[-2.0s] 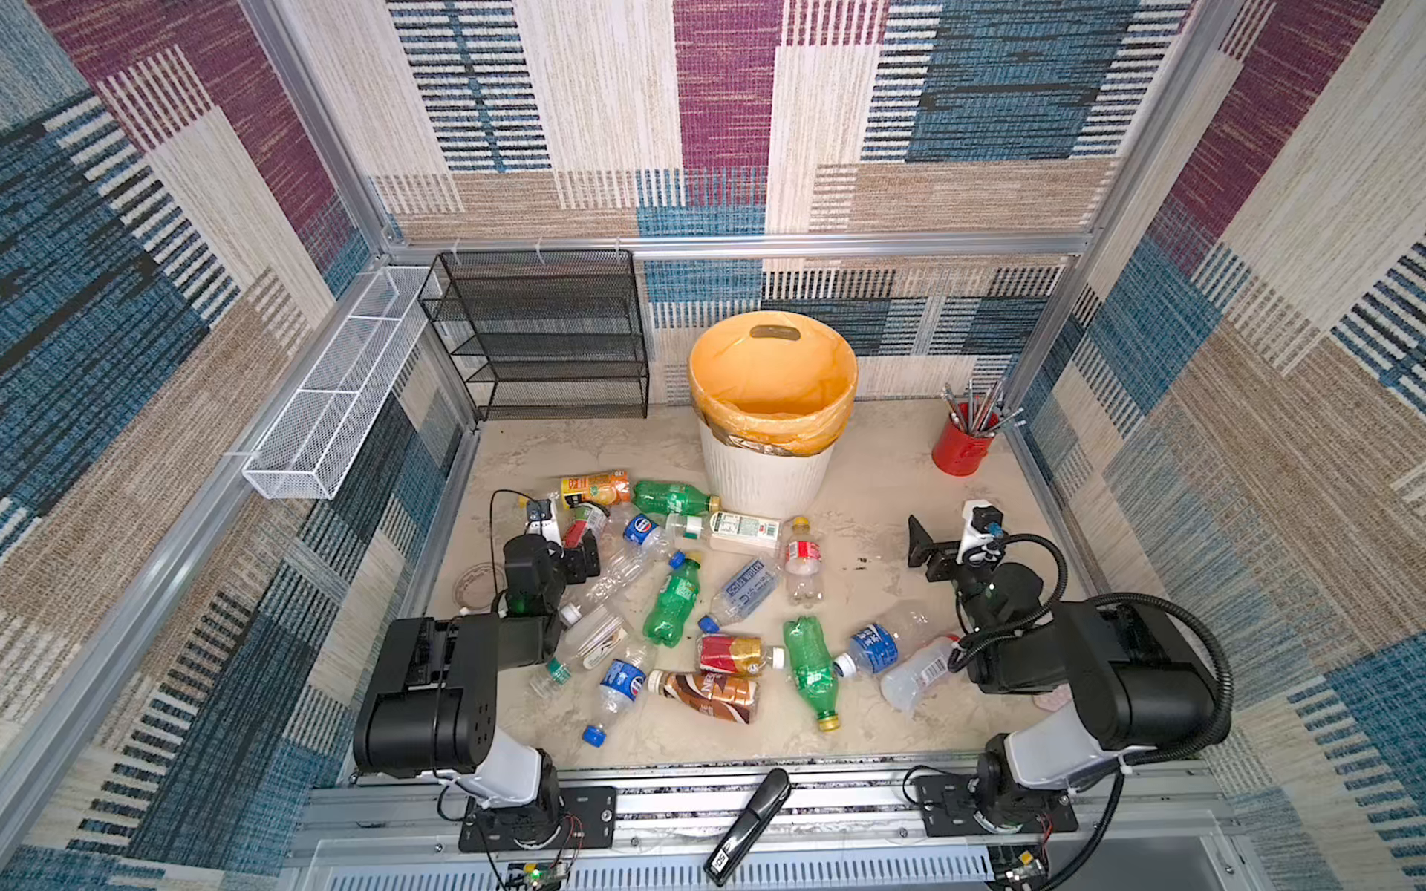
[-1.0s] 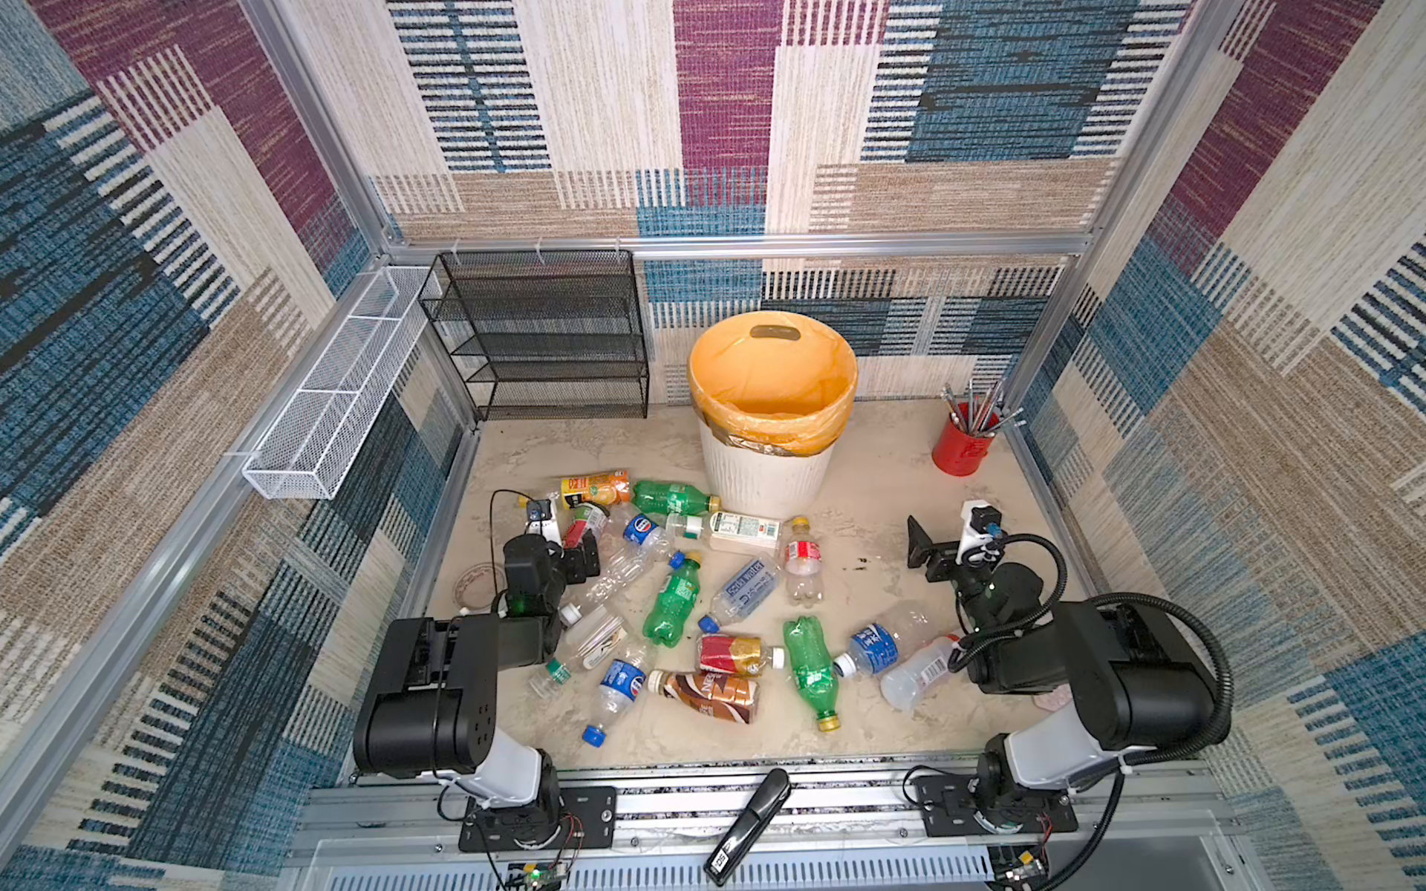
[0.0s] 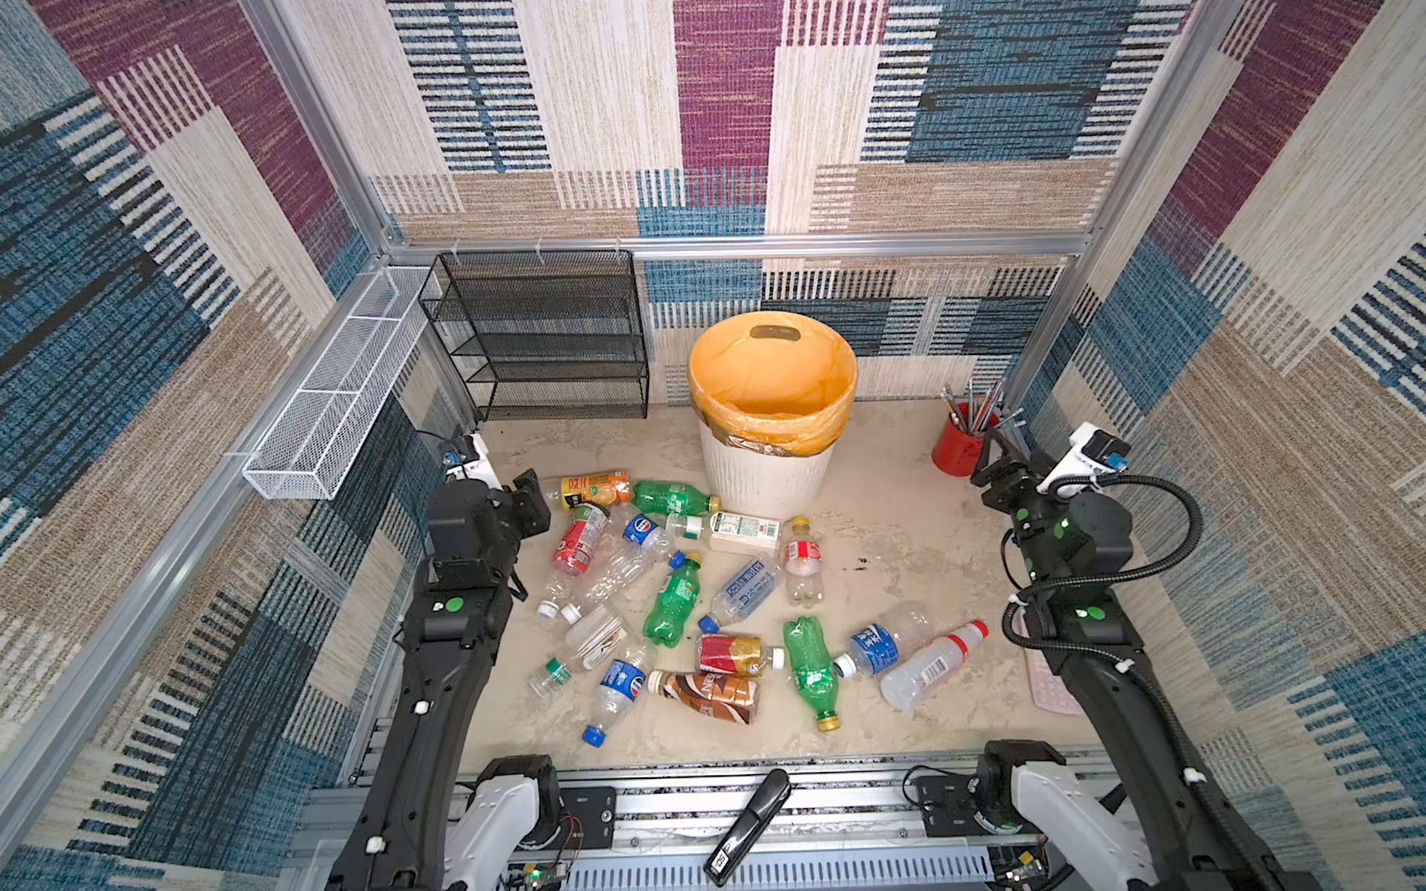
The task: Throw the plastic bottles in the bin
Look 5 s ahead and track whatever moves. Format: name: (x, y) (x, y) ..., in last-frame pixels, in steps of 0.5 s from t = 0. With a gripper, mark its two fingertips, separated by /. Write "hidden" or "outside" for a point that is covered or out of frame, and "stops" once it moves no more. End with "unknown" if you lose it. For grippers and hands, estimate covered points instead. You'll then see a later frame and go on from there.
white bottle with red cap: (931, 666) (931, 666) (931, 666) (931, 666) (935, 662) (959, 546) (927, 380) (769, 379) hidden hidden hidden
left gripper: (495, 472)/(532, 470) (529, 539)/(563, 550) (560, 595)/(591, 619) (565, 597)/(597, 621) (566, 589)/(599, 616) (570, 574)/(603, 600) (569, 557)/(602, 583) (561, 550)/(595, 572) (566, 557)/(597, 581) (573, 564)/(604, 590) (594, 574)/(617, 613)
right gripper: (983, 441)/(1009, 439) (957, 556)/(985, 577) (933, 655)/(962, 698) (922, 654)/(951, 698) (924, 651)/(947, 686) (939, 545)/(969, 564) (941, 337)/(981, 351) (954, 123)/(994, 156) (894, 461)/(925, 468) (876, 575)/(907, 577) (874, 580)/(906, 582)

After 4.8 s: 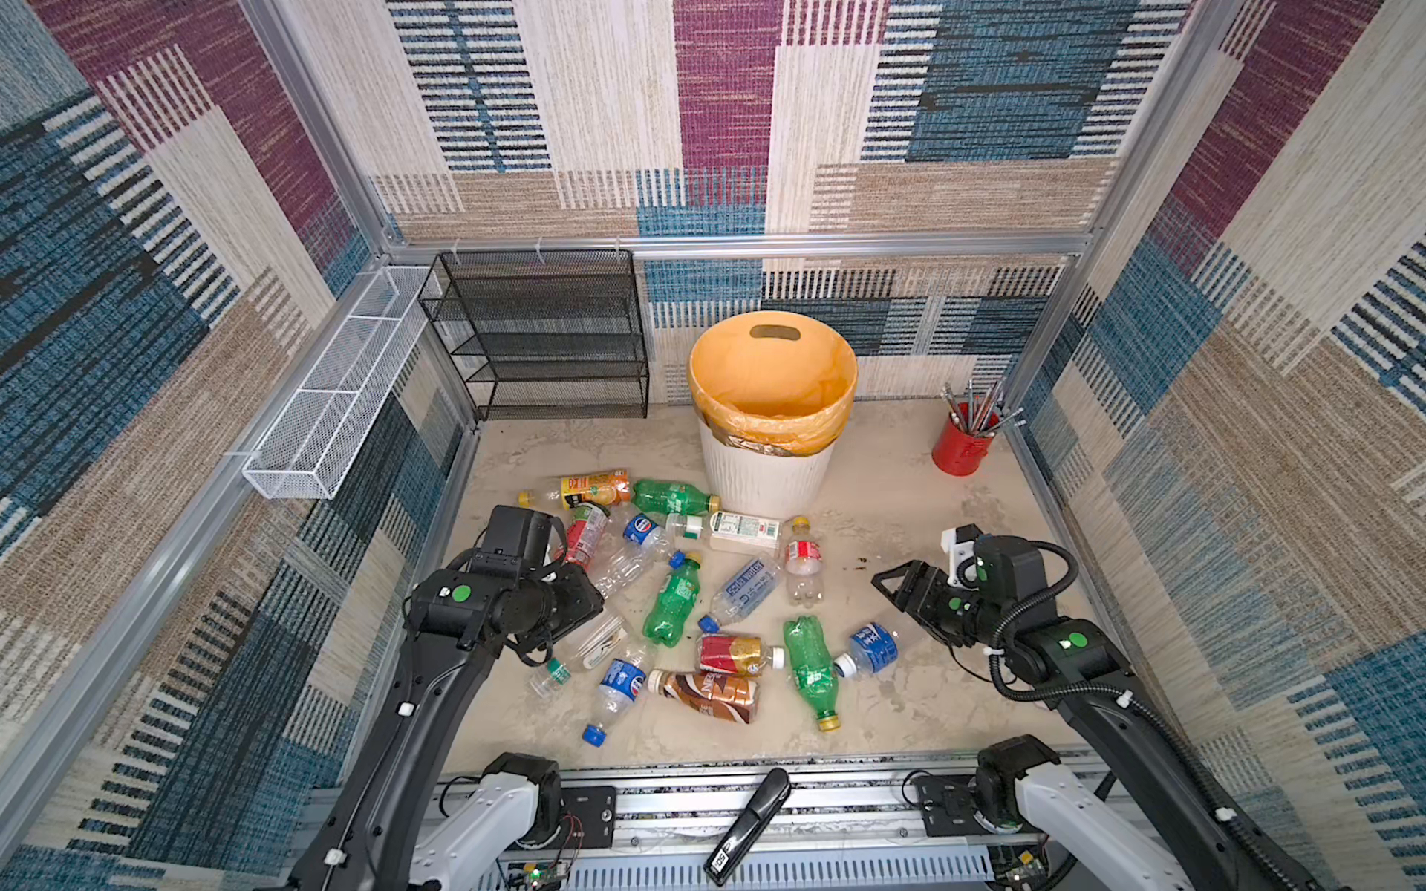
brown coffee bottle: (706, 693) (706, 693) (706, 693) (706, 696) (706, 698) (702, 690) (692, 621) (729, 467) (787, 319) hidden hidden
left gripper: (577, 568)/(604, 604) (619, 584)/(637, 626) (642, 644)/(660, 677) (677, 659)/(677, 702) (712, 673)/(695, 727) (718, 673)/(694, 731) (693, 615)/(702, 638) (724, 446)/(759, 438) (758, 282)/(795, 261) (658, 409)/(691, 393) (642, 535)/(666, 549)
right gripper: (873, 579)/(905, 581) (876, 581)/(907, 584) (876, 581)/(907, 584) (879, 578)/(909, 581) (881, 574)/(911, 578) (882, 572)/(911, 577) (877, 574)/(907, 577) (875, 564)/(907, 567) (878, 554)/(910, 558) (882, 570)/(912, 574) (891, 588)/(920, 609)

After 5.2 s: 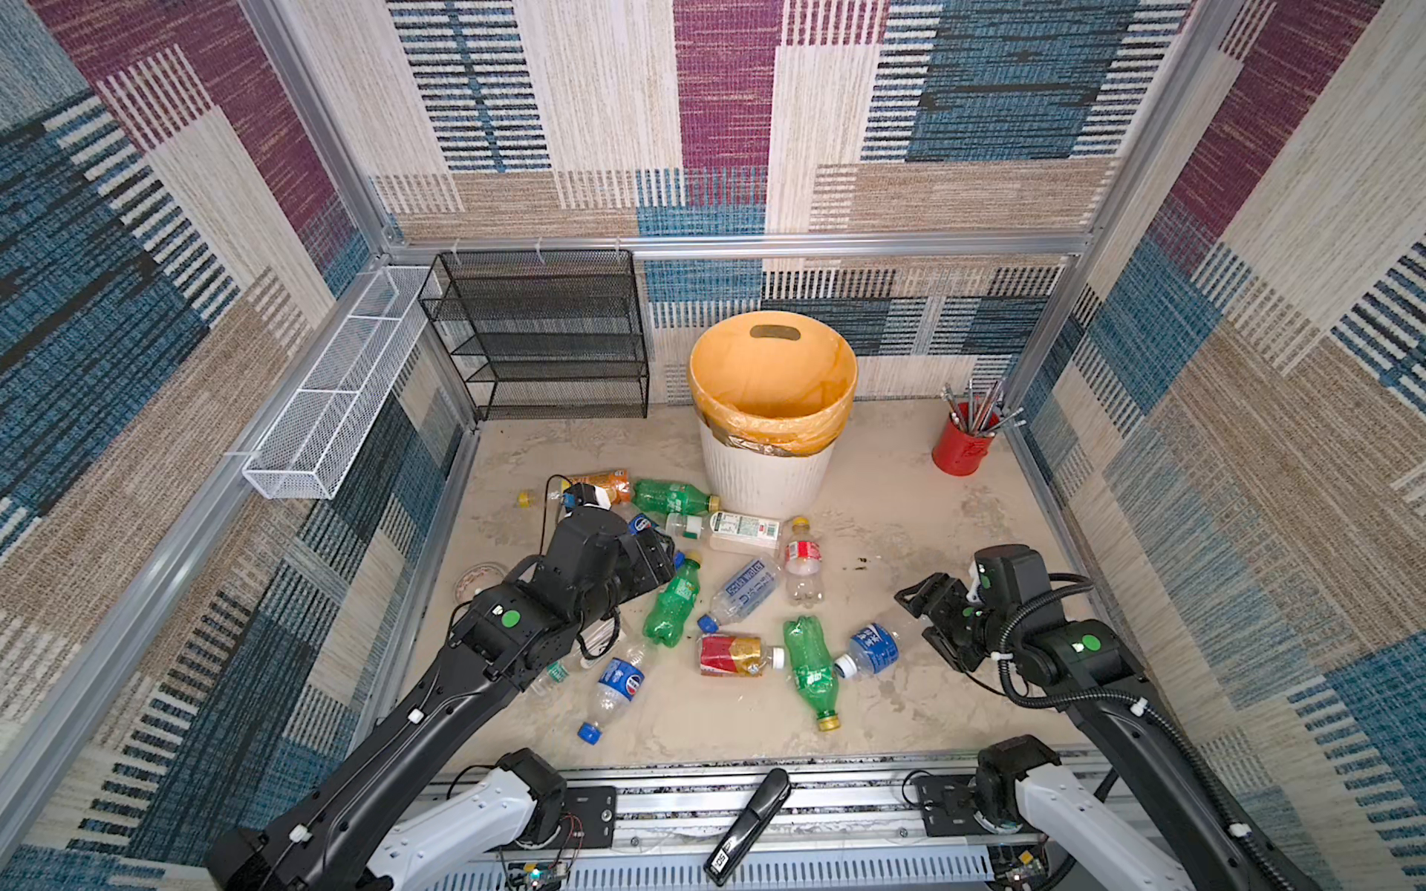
blue-label bottle with white cap: (885, 642) (885, 642) (885, 642) (885, 642) (889, 647) (901, 627) (938, 539) hidden hidden hidden hidden
left gripper: (653, 535)/(675, 557) (636, 572)/(660, 594) (635, 575)/(660, 597) (639, 568)/(664, 591) (635, 571)/(659, 593) (633, 572)/(657, 594) (632, 568)/(657, 590) (629, 565)/(653, 586) (625, 560)/(649, 579) (626, 575)/(650, 595) (607, 631)/(652, 628)
right gripper: (896, 595)/(925, 630) (889, 626)/(925, 670) (883, 630)/(918, 675) (878, 620)/(914, 662) (882, 624)/(912, 663) (898, 605)/(921, 643) (941, 519)/(957, 557) (942, 394)/(965, 427) (937, 289)/(974, 319) (879, 532)/(908, 543) (870, 590)/(899, 597)

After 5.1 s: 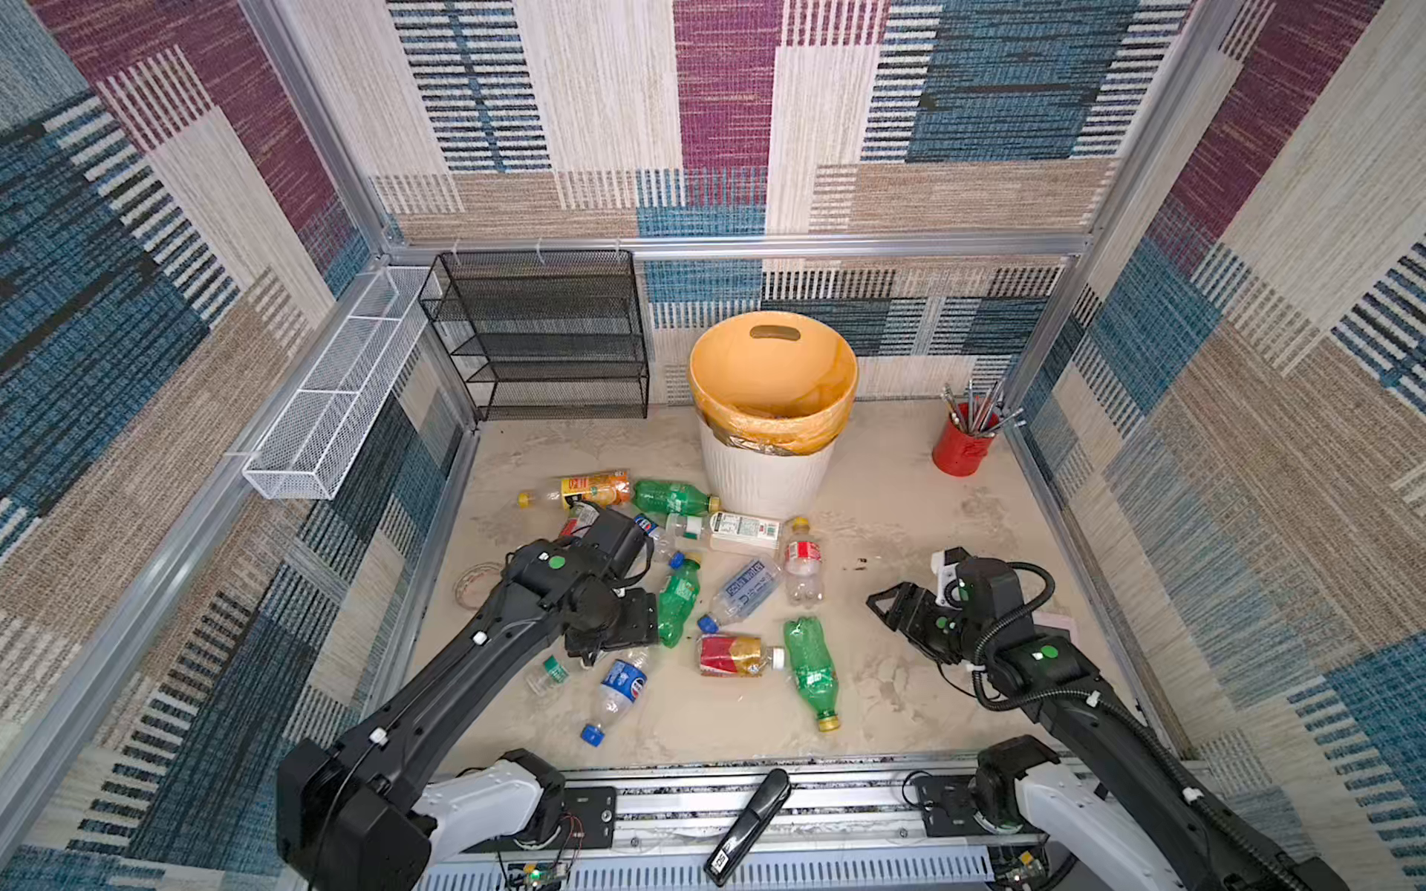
blue-label bottle with blue cap: (622, 688) (622, 688) (623, 691) (627, 696) (631, 696) (637, 694) (643, 647) (642, 491) (682, 410) (753, 414) (753, 414)
left gripper: (602, 646)/(653, 637) (590, 663)/(654, 660) (585, 676)/(656, 674) (591, 682)/(657, 678) (602, 681)/(658, 681) (613, 680)/(659, 680) (625, 637)/(662, 638) (629, 495)/(663, 489) (619, 333)/(666, 321) (604, 189)/(673, 176) (593, 368)/(645, 357)

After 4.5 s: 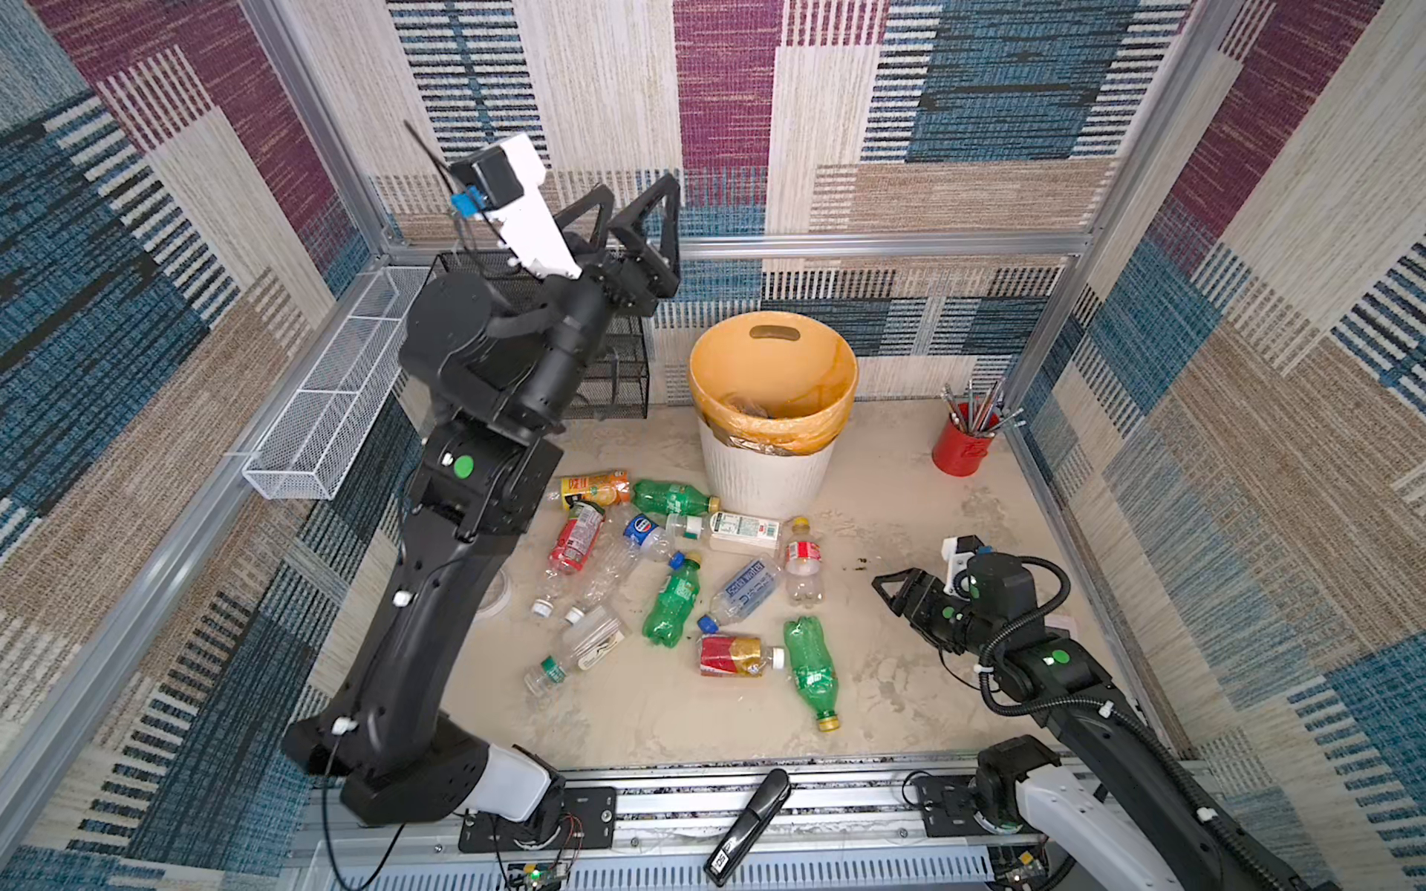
green bottle with yellow cap: (811, 670) (811, 670) (811, 670) (811, 670) (811, 670) (811, 670) (815, 670) (825, 657) (850, 607) (885, 455) (876, 232)
left gripper: (604, 189)/(673, 176) (593, 368)/(645, 357) (583, 547)/(616, 537) (586, 580)/(618, 578) (588, 585)/(619, 585) (584, 587)/(615, 587) (581, 589)/(612, 589) (580, 590)/(611, 590) (581, 586)/(612, 586) stops
right gripper: (873, 579)/(905, 584) (866, 596)/(897, 600) (859, 613)/(890, 617) (844, 623)/(875, 628) (807, 632)/(836, 636) (789, 638)/(826, 638) (791, 648)/(832, 647) (806, 635)/(844, 638) (840, 586)/(870, 602) (881, 435)/(904, 470) (876, 223)/(905, 260)

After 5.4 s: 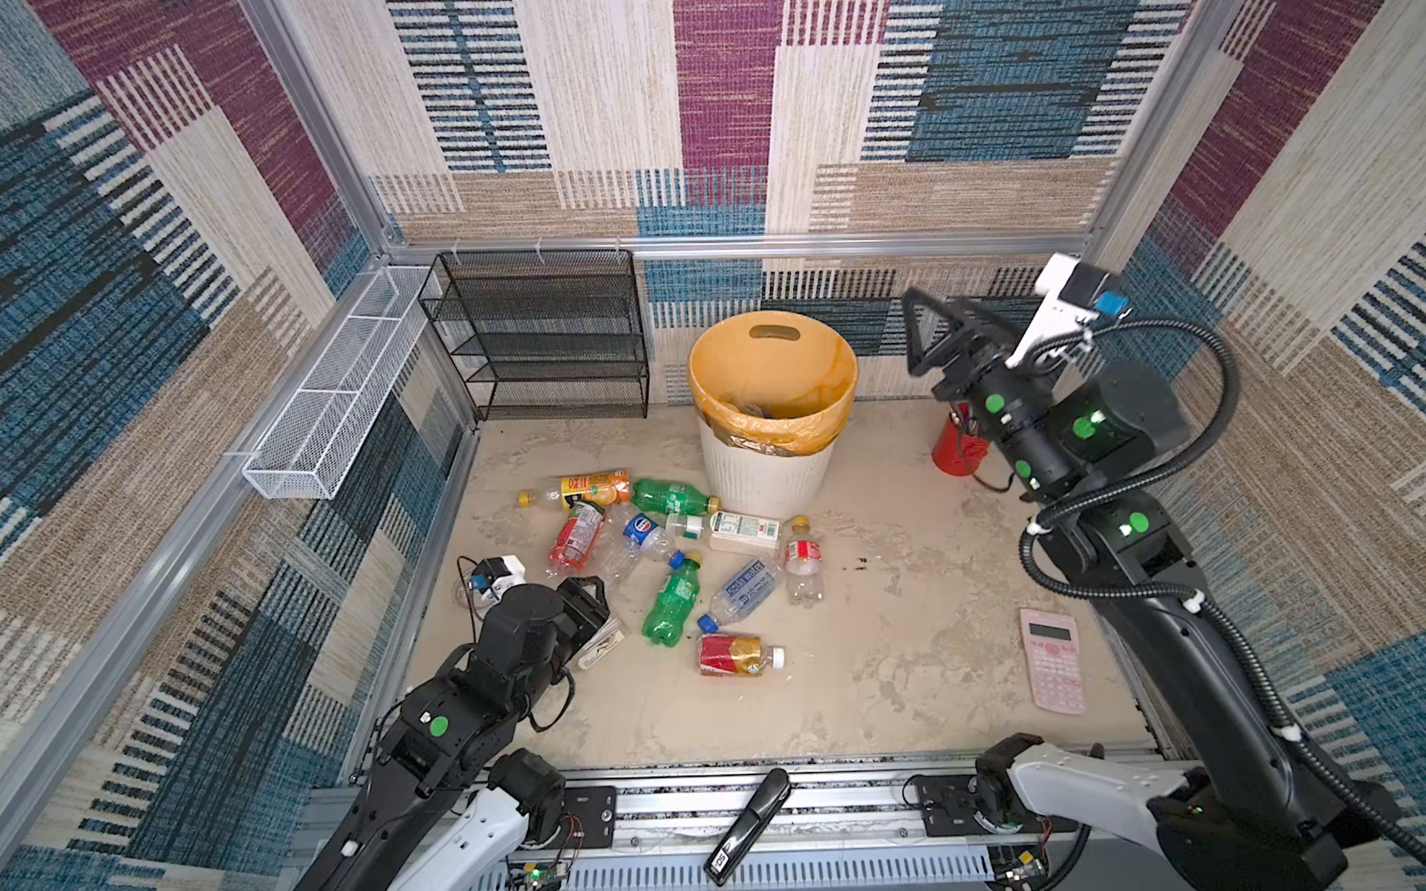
clear bottle with green neck band: (579, 648) (579, 648) (579, 648) (579, 648) (579, 648) (579, 648) (579, 648) (583, 647) (594, 619) (620, 549) (624, 439)
left gripper: (570, 579)/(602, 579) (575, 584)/(606, 584) (626, 546)/(651, 584) (606, 579)/(635, 615) (584, 606)/(622, 630) (577, 617)/(615, 648) (577, 621)/(615, 654) (582, 621)/(615, 650) (587, 600)/(619, 620) (604, 556)/(639, 551) (602, 457)/(635, 443)
right gripper: (909, 292)/(947, 316) (849, 595)/(878, 599) (844, 613)/(873, 617) (844, 613)/(873, 617) (844, 613)/(873, 617) (844, 613)/(873, 617) (846, 613)/(875, 617) (847, 613)/(876, 617) (846, 610)/(875, 615) (840, 599)/(869, 603) (835, 593)/(867, 597)

